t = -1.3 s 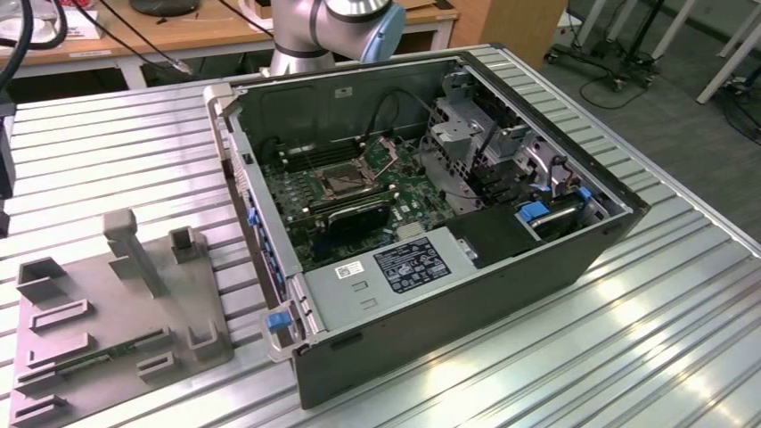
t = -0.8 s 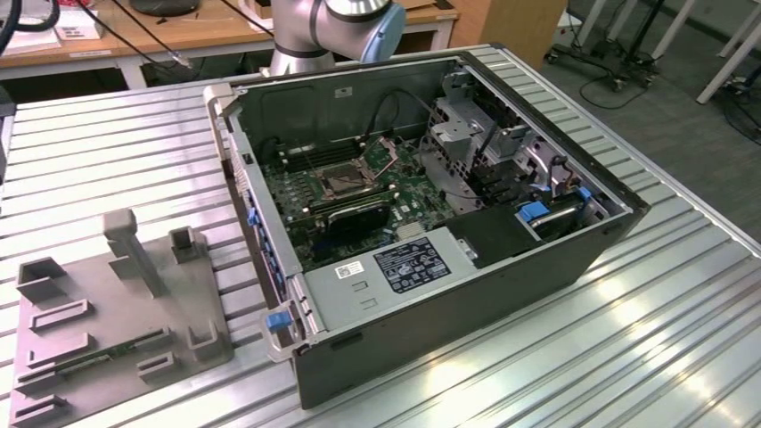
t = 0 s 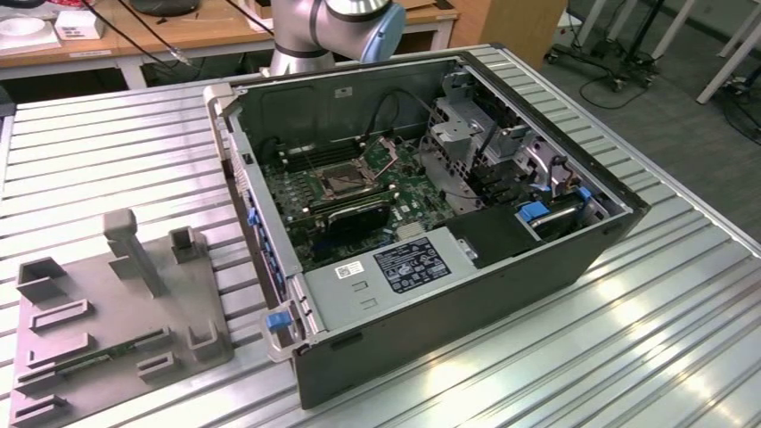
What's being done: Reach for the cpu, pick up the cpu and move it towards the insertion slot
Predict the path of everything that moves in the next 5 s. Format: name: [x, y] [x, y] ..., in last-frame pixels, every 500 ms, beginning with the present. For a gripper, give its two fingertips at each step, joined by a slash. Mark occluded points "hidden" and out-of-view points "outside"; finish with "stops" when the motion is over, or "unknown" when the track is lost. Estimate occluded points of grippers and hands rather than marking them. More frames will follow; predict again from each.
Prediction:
square silver CPU: hidden hidden hidden hidden hidden hidden hidden [0, 178] [9, 172] [30, 168] [53, 163]
black two-finger gripper: outside outside outside outside outside outside outside [0, 194]/[19, 183] [0, 188]/[42, 177] [9, 183]/[66, 172] [22, 179]/[89, 168]

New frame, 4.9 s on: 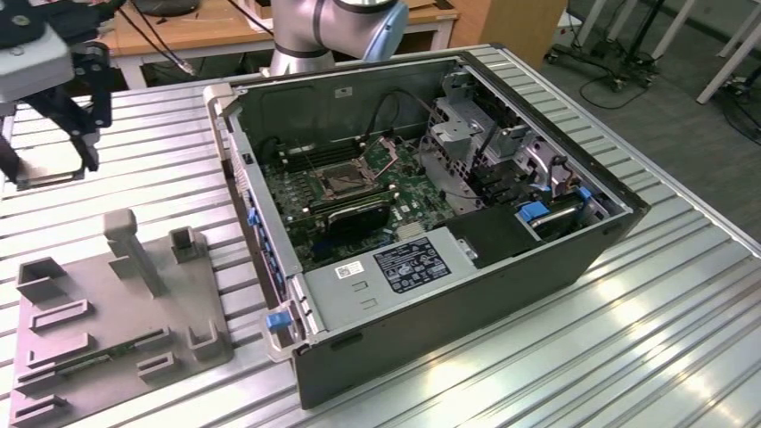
square silver CPU: [49, 164] [71, 160] [93, 155] [115, 150] [137, 146] [158, 140] [179, 134] [198, 129] [217, 124] [236, 118] [255, 113]
black two-finger gripper: [18, 180]/[84, 169] [40, 175]/[106, 164] [63, 170]/[128, 159] [85, 165]/[150, 154] [107, 160]/[172, 150] [130, 155]/[192, 144] [151, 150]/[212, 139] [171, 144]/[229, 133] [191, 137]/[247, 128] [211, 131]/[265, 122] [230, 125]/[283, 116]

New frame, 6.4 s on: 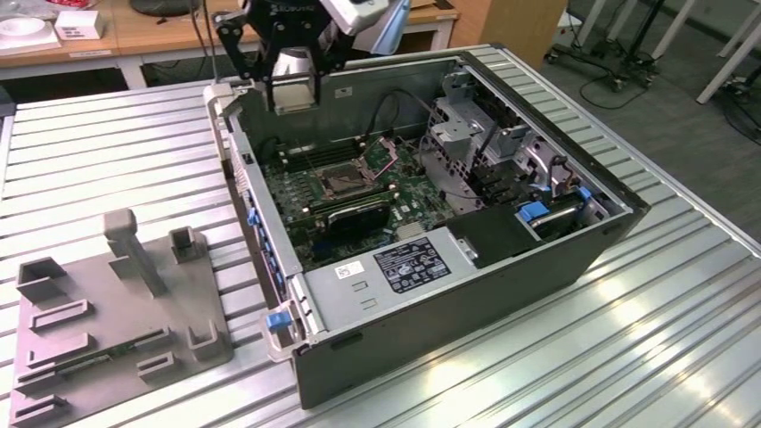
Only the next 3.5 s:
square silver CPU: [293, 97] [303, 93] [314, 89] [325, 85] [331, 82] [333, 81] [338, 79] [341, 77]
black two-finger gripper: [271, 109]/[317, 101] [283, 105]/[327, 97] [294, 100]/[337, 93] [306, 96]/[347, 88] [313, 92]/[352, 85] [315, 90]/[353, 83] [321, 88]/[358, 82] [325, 87]/[360, 81]

